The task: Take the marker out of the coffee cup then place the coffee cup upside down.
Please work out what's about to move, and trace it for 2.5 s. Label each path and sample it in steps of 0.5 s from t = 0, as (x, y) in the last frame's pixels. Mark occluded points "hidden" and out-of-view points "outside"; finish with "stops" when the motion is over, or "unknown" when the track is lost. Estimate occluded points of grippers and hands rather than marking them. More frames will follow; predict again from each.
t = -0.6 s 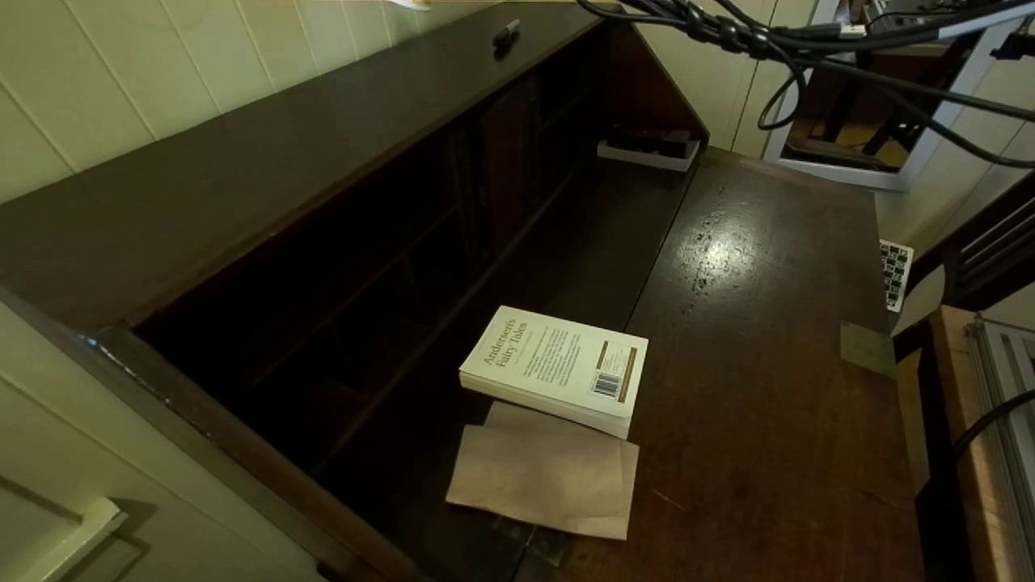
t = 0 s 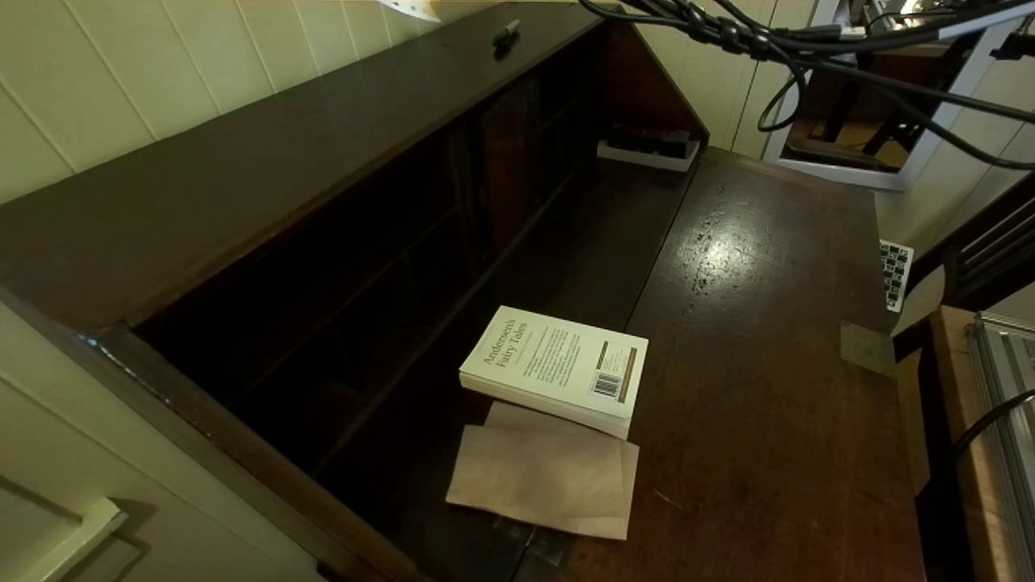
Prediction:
white patterned paper coffee cup: (416, 5) (442, 20) (446, 32) stops

